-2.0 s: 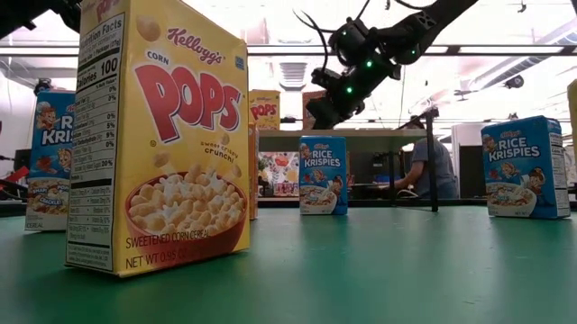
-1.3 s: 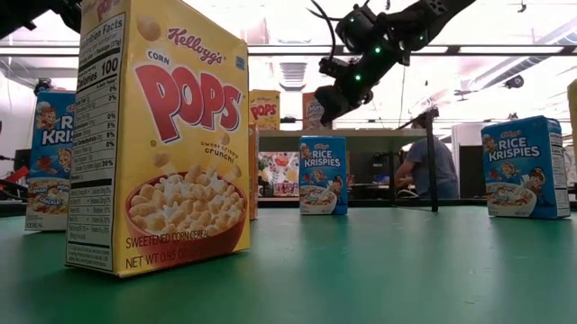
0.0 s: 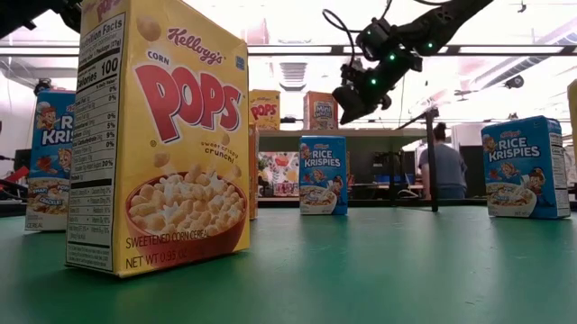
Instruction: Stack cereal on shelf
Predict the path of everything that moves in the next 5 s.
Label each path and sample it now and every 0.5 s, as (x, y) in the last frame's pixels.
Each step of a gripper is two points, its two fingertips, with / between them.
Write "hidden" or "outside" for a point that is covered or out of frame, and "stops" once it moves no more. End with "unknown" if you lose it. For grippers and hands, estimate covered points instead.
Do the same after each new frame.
blue Rice Krispies cereal box: (526, 167) (526, 167) (526, 167) (526, 167) (526, 167) (526, 167) (526, 167) (526, 167) (524, 165) (503, 139) (406, 76)
robot's right gripper: (340, 123)/(340, 123) (335, 121)/(335, 121) (333, 121)/(333, 121) (343, 111)/(343, 111) (366, 83)/(366, 83) (468, 105)/(469, 105) (494, 104)/(514, 108) (519, 128)/(538, 128) (518, 131)/(528, 132) (498, 103)/(508, 108) (408, 34)/(415, 44)

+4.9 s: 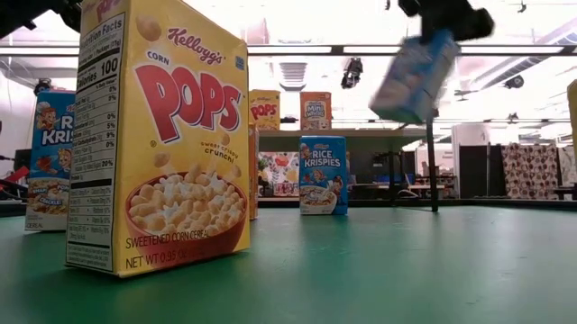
blue Rice Krispies cereal box: (415, 77) (372, 73) (360, 80) (368, 96) (371, 106) (368, 107) (365, 108) stops
robot's right gripper: (422, 42)/(431, 52) (375, 33)/(381, 40) (358, 61)/(363, 65) (376, 83)/(377, 83) (374, 87)/(373, 87) (374, 91)/(372, 91) (370, 85)/(369, 85) (360, 47)/(363, 51) (358, 75)/(358, 75) (370, 121)/(370, 121) (375, 125)/(375, 125)

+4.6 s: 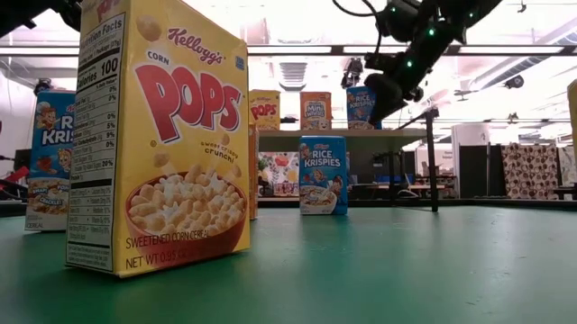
robot's left gripper: outside outside outside outside outside outside outside outside (166, 49)/(166, 49) (206, 46)/(206, 46) (235, 92)/(234, 84)
robot's right gripper: (371, 124)/(371, 124) (374, 123)/(374, 123) (368, 122)/(368, 122) (365, 135)/(365, 135) (363, 133)/(363, 133) (362, 132)/(362, 132) (348, 103)/(348, 103) (348, 73)/(348, 73) (360, 56)/(360, 56) (361, 64)/(361, 64) (362, 68)/(362, 68)

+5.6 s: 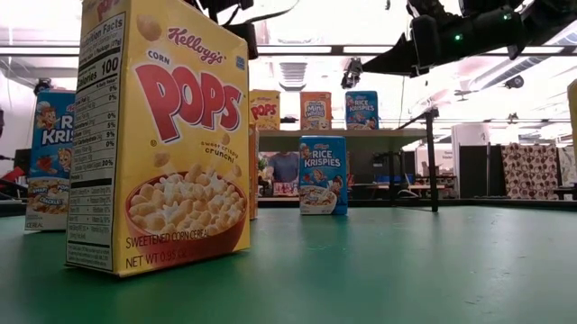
orange Mini-Wheats cereal box: (233, 172) (233, 172) (245, 136) (278, 83) (313, 85) (319, 98) (318, 100) stops
robot's left gripper: (242, 129)/(238, 125) (241, 129)/(238, 126) (249, 103)/(247, 98) (279, 27)/(279, 22) (303, 56)/(307, 53) (313, 70)/(317, 67) (313, 69)/(318, 67) (312, 69)/(319, 66) (300, 53)/(303, 50) (285, 64)/(286, 63) (282, 77)/(283, 77)

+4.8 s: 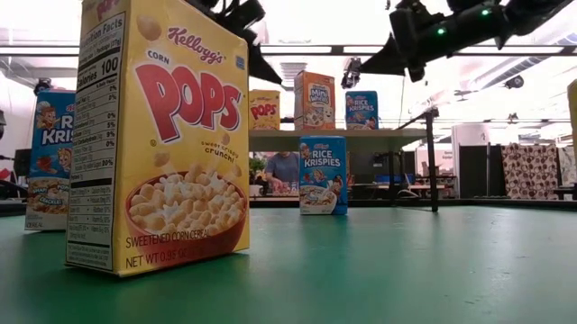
robot's left gripper: (280, 76)/(281, 76) (284, 77)/(285, 77) (291, 94)/(292, 95) (292, 89)/(294, 89) (299, 96)/(300, 96) (297, 96)/(299, 96) (295, 102)/(297, 102) (298, 109)/(299, 109) (304, 102)/(305, 101) (302, 101)/(304, 101) (304, 106)/(305, 106)
robot's right gripper: (359, 71)/(359, 71) (347, 80)/(347, 80) (347, 100)/(347, 100) (337, 102)/(337, 102) (337, 101)/(337, 101) (338, 104)/(338, 104) (342, 100)/(342, 100) (349, 110)/(349, 110) (332, 106)/(332, 106) stops

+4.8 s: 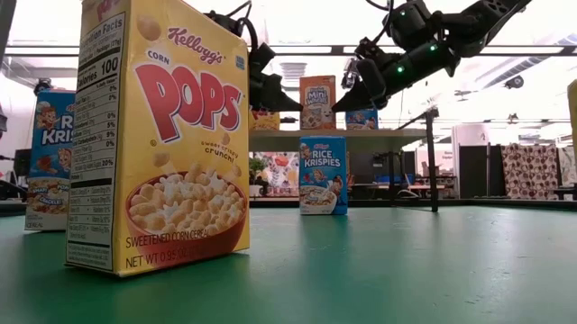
robot's left gripper: (301, 101)/(302, 101) (305, 108)/(306, 108) (303, 102)/(304, 101) (303, 102)/(304, 101) (304, 106)/(306, 106) (302, 107)/(304, 107) (301, 109)/(303, 109) (300, 101)/(301, 100) (255, 64)/(256, 62) (224, 42)/(225, 37) (157, 20)/(156, 13)
robot's right gripper: (333, 110)/(333, 110) (334, 111)/(334, 111) (333, 110)/(333, 110) (333, 107)/(333, 107) (332, 108)/(332, 108) (329, 113)/(329, 113) (330, 113)/(330, 113) (327, 100)/(327, 100) (320, 88)/(320, 88) stops

